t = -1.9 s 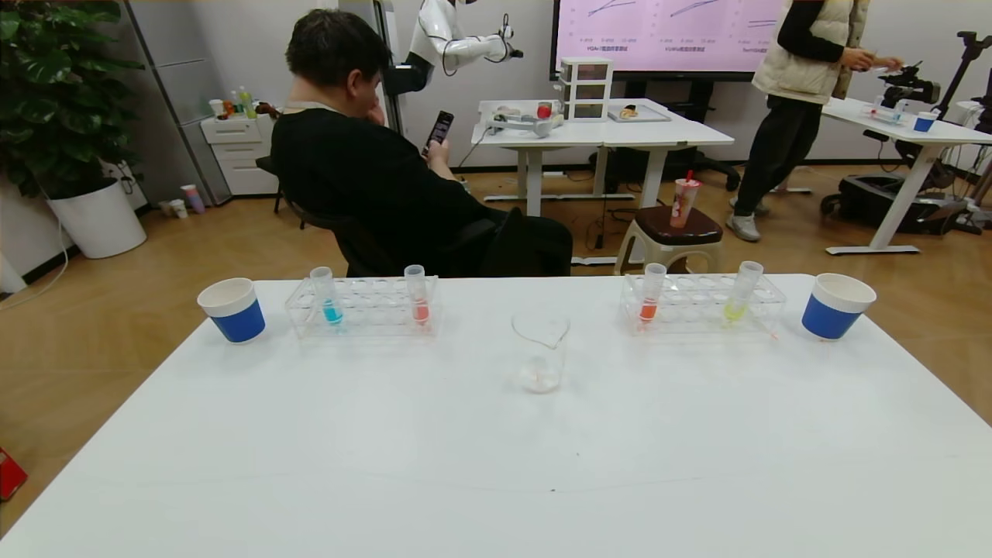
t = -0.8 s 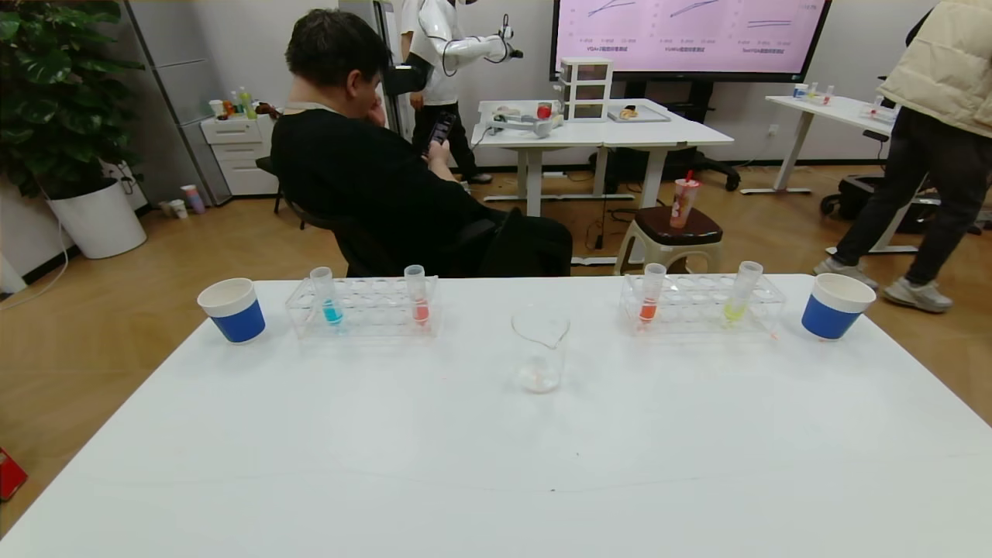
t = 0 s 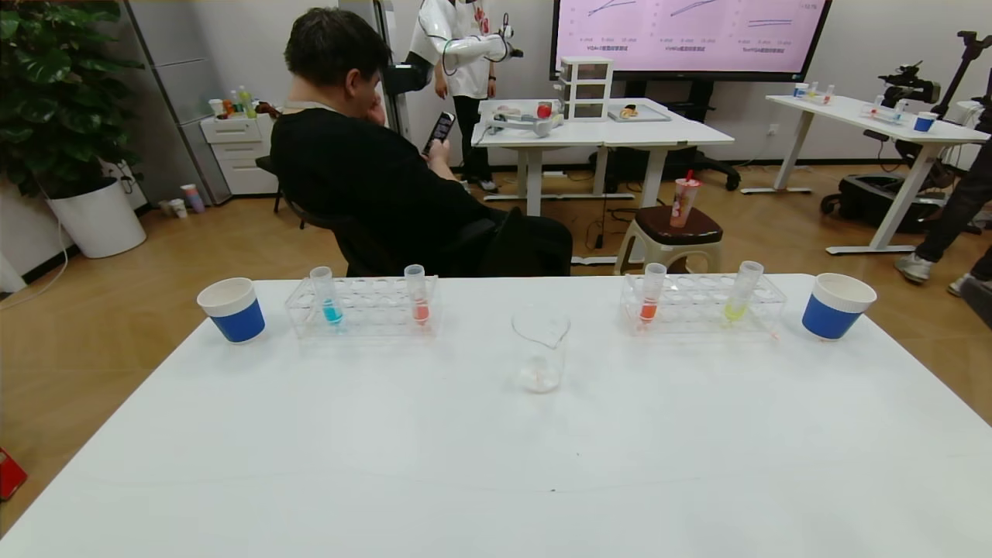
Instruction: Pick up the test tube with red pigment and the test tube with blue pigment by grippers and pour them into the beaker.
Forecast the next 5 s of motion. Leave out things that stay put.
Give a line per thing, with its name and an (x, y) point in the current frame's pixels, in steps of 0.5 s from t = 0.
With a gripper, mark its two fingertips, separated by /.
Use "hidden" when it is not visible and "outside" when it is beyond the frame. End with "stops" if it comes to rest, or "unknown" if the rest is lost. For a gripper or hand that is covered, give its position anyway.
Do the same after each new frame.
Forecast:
test tube with red pigment: (651, 295) (651, 295) (651, 295) (651, 295) (651, 295) (653, 294) (656, 285) (660, 265) (662, 245) (638, 231) (593, 249)
robot's right gripper: (983, 278)/outside (757, 234)/(842, 235) (655, 276)/(723, 274) (630, 291)/(691, 289) (625, 275)/(683, 274) (627, 269)/(681, 269) (650, 266)/(665, 266) (654, 254)/(670, 253) (658, 216)/(675, 215) (630, 198)/(647, 192) (569, 223)/(584, 210)

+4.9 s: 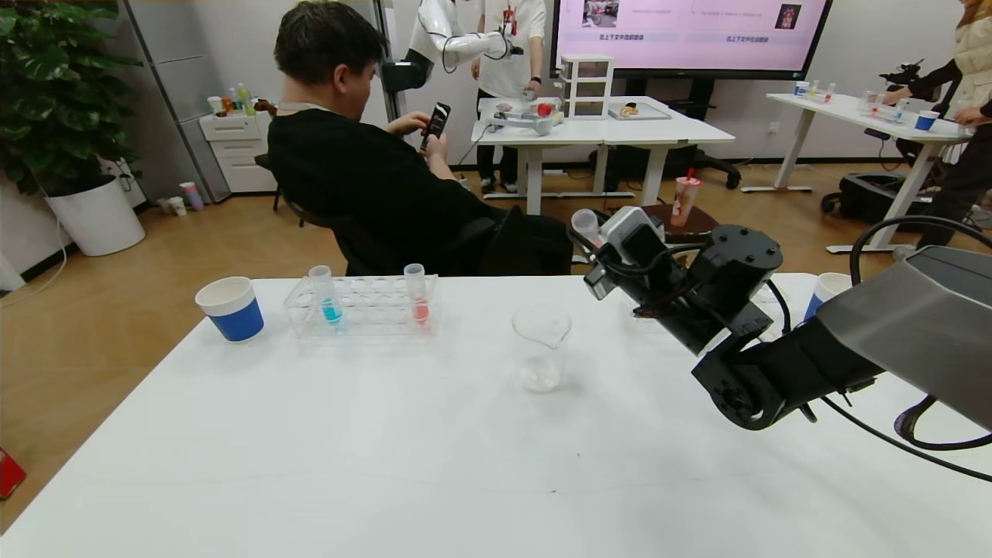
test tube with red pigment: (595, 246) (578, 262) (575, 266) (575, 267) (574, 268) (573, 267) (571, 266) (574, 253) (591, 231) (631, 223) (682, 261)
robot's right gripper: (575, 219)/(590, 207) (546, 251)/(556, 234) (540, 259)/(548, 242) (552, 266)/(557, 250) (549, 276)/(552, 261) (553, 275)/(557, 261) (548, 275)/(550, 262) (545, 277)/(547, 265) (559, 225)/(569, 208) (617, 185)/(636, 176) (667, 235)/(685, 232)

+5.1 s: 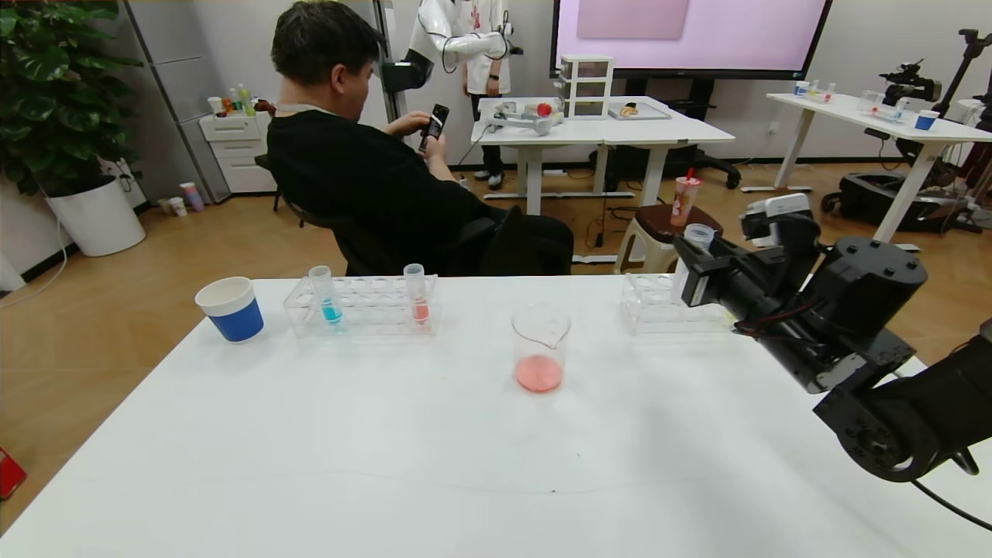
test tube with red pigment: (690, 265) (777, 243) (817, 240) (853, 238) (856, 254) (851, 277) (848, 295) stops
robot's right gripper: (680, 232)/(698, 230) (770, 211)/(788, 210) (858, 169)/(878, 171) (865, 196)/(884, 198) (850, 223)/(868, 225) (852, 244)/(870, 246) (844, 253)/(885, 260) (825, 240)/(894, 250) (769, 184)/(838, 188) (794, 143)/(876, 145) outside

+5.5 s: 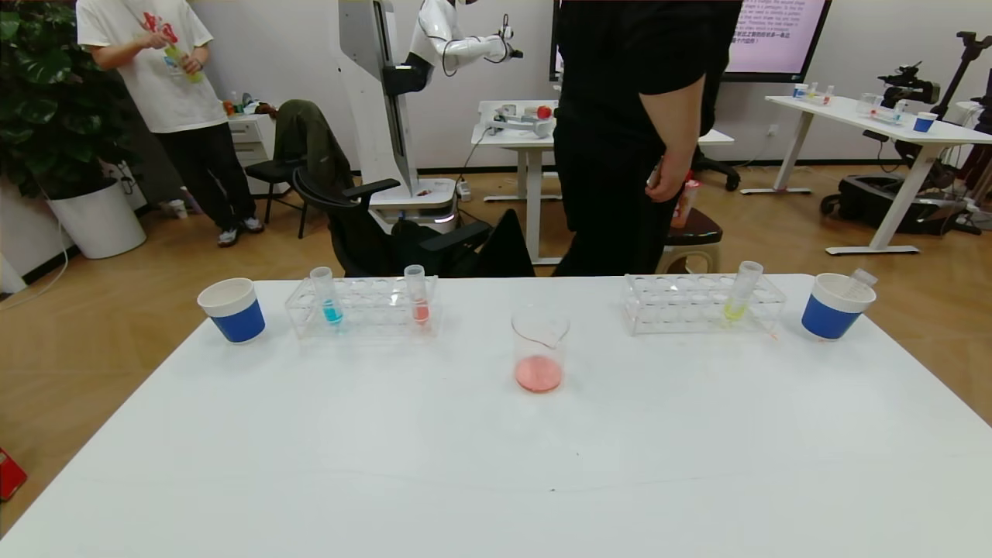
robot's left gripper: outside outside outside outside outside outside outside outside/(97, 275) (154, 231)/(246, 229) (242, 267)/(314, 267) (279, 305)/(341, 305)

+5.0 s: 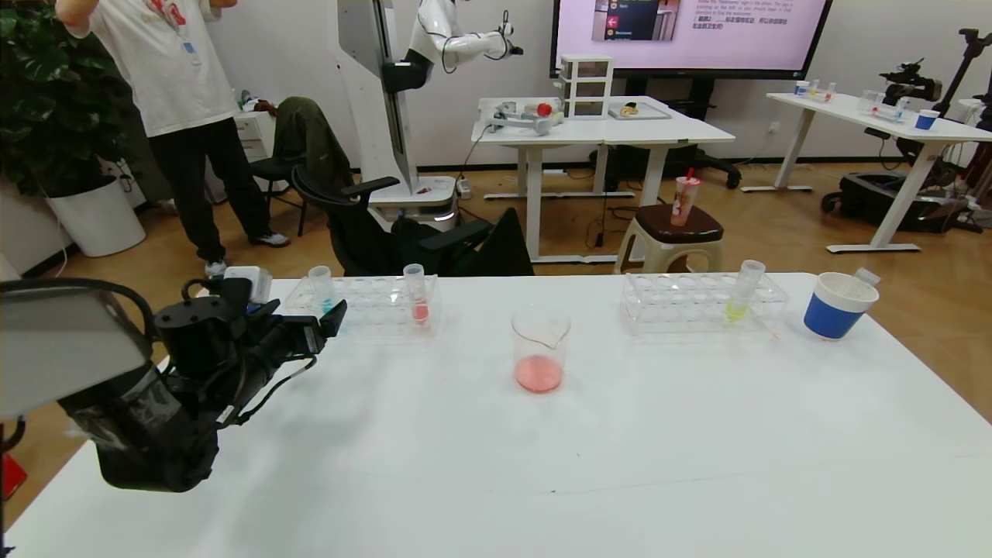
test tube with blue pigment: (327, 298) (327, 298) (327, 298) (327, 298) (326, 297) (319, 284) (317, 242) (371, 210) (470, 226) (510, 249) (522, 260)
robot's left gripper: (279, 305)/(341, 305) (289, 288)/(348, 286) (296, 280)/(353, 278) (301, 275)/(344, 274) (316, 276)/(331, 275) (314, 264)/(329, 264) (300, 219)/(317, 220) (360, 172)/(378, 175) (494, 192)/(512, 202) (539, 227)/(553, 244) (551, 238)/(561, 256)

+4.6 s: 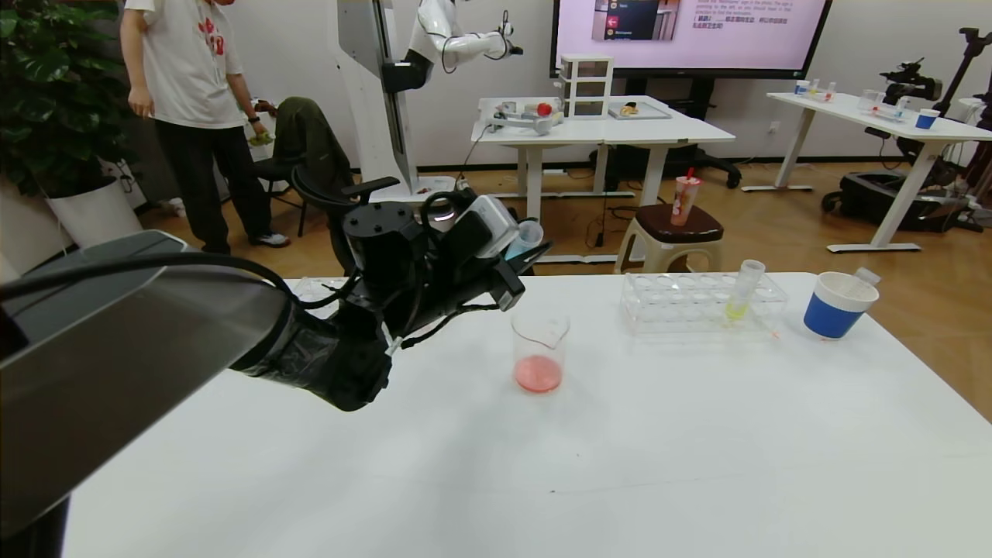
test tube with blue pigment: (513, 251) (524, 262) (521, 267) (528, 271) (523, 269) (521, 266) (518, 266) (520, 263) (517, 259) (518, 255) (504, 237)
robot's left gripper: (543, 226)/(556, 243) (552, 244)/(561, 262) (548, 248)/(554, 267) (555, 259)/(558, 277) (552, 261)/(553, 278) (547, 257)/(548, 273) (549, 263)/(549, 278) (549, 264)/(546, 278) (550, 261)/(547, 274) (550, 255)/(547, 270) (524, 199)/(534, 216)

